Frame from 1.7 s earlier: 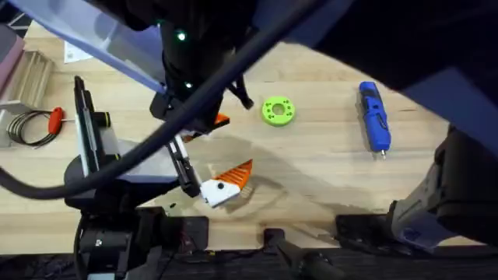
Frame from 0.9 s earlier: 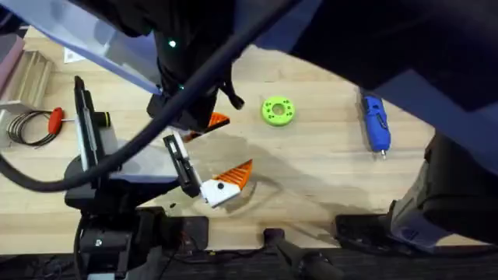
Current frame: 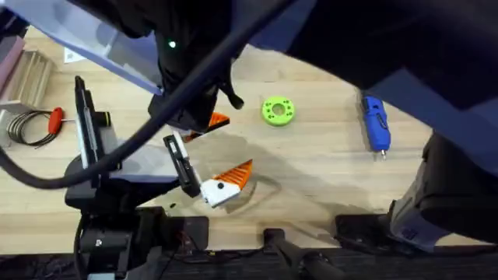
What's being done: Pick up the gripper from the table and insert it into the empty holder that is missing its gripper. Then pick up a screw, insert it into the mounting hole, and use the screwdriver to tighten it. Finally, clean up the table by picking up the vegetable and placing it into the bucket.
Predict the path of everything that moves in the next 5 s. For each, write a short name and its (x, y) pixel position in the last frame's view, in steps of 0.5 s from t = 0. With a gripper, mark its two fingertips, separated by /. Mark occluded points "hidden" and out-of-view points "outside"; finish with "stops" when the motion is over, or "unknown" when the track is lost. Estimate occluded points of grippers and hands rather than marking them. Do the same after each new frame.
small black screw: hidden hidden hidden hidden hidden (191, 123) hidden (191, 123) (191, 123) (194, 128) (196, 133)
left gripper: (230, 121)/(252, 159) (230, 121)/(252, 159) (230, 121)/(252, 159) (230, 121)/(252, 159) (230, 121)/(252, 159) (230, 121)/(252, 159) (230, 121)/(252, 159) (230, 121)/(252, 159) (230, 121)/(252, 159) (232, 126)/(249, 154) (235, 130)/(247, 149)
right gripper: (189, 125)/(191, 122) (189, 125)/(191, 122) (189, 125)/(191, 122) (189, 125)/(191, 122) (187, 125)/(192, 120) (175, 124)/(184, 117) (194, 126)/(203, 121) (309, 99)/(319, 96) (363, 100)/(372, 100) (361, 101)/(376, 101) (362, 102)/(386, 102)

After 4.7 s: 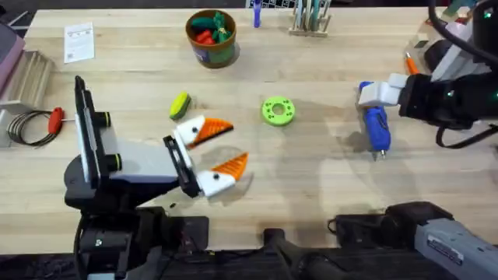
blue electric screwdriver: (375, 118) (375, 118) (375, 118) (375, 118) (375, 118) (375, 118) (376, 105) (375, 42) (353, 7) (296, 9) (247, 32)
small black screw: (195, 130) (197, 135) (199, 140) stops
left gripper: (233, 128)/(248, 152) (236, 131)/(246, 147) (238, 135)/(243, 142) stops
right gripper: (360, 102)/(378, 101) (364, 102)/(392, 102) (367, 101)/(405, 103) (367, 102)/(409, 104) (364, 104)/(399, 105) (360, 107)/(388, 106) (363, 92)/(390, 93) outside outside outside outside

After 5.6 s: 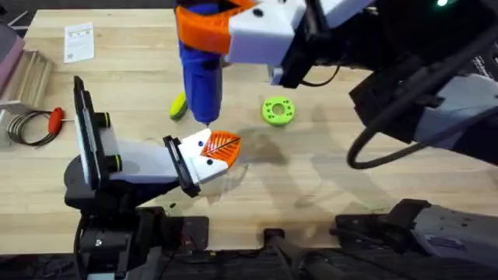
blue electric screwdriver: (200, 54) (191, 59) (181, 64) (176, 68) (175, 68) (175, 71) (175, 73) (174, 75) (174, 75) (175, 51) (249, 40)
right gripper: (176, 12)/(188, 2) (169, 42)/(179, 18) (161, 68)/(169, 37) (157, 75)/(166, 44) (157, 77)/(165, 45) (157, 79)/(165, 48) (158, 82)/(165, 50) (158, 84)/(165, 53) (157, 84)/(165, 52) (145, 34)/(158, 20) (215, 12)/(230, 7)

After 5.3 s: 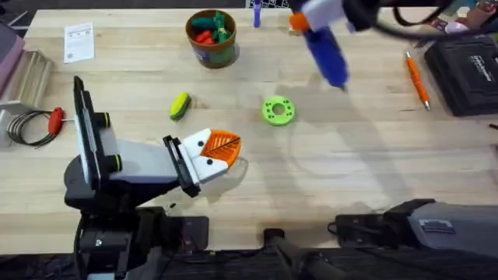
blue electric screwdriver: (321, 43) (341, 80) (350, 96) stops
yellow and green toy corn: (180, 106) (180, 106) (180, 106) (180, 106) (180, 106) (180, 106) (180, 106) (180, 106) (178, 106) (175, 105) (164, 43)
small black screw: (201, 143) (201, 143) (201, 143) (189, 130) (177, 118) hidden hidden hidden hidden hidden hidden
left gripper: (240, 138)/(241, 139) (240, 138)/(241, 139) (240, 138)/(241, 139) (227, 124)/(242, 138) (214, 110)/(242, 137) (192, 102)/(227, 126) (168, 94)/(208, 112) (143, 87)/(189, 99) (152, 94)/(188, 104) (163, 100)/(184, 109) (156, 40)/(174, 45)
right gripper: (291, 22)/(305, 14) (318, 85)/(330, 69) (327, 104)/(337, 86) (319, 62)/(330, 47) (312, 19)/(324, 8) (322, 30)/(331, 20) (336, 53)/(343, 44) (350, 77)/(354, 69) stops

